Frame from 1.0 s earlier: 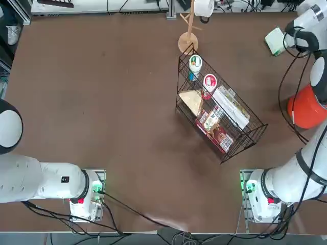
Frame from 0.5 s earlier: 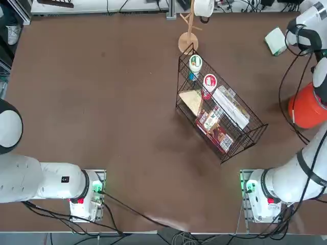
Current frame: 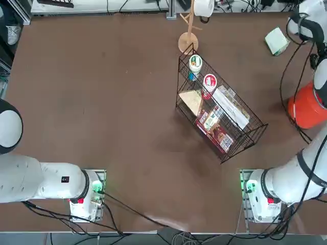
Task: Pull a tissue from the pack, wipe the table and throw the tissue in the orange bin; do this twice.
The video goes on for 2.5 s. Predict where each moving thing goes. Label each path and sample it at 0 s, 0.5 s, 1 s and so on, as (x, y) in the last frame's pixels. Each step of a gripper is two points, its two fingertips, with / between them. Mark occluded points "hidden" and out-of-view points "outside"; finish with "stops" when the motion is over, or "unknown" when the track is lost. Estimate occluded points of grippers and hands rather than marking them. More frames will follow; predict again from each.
robot gripper: outside (305, 38)/(324, 31) (299, 29)/(317, 24) outside outside (275, 17)/(294, 14)

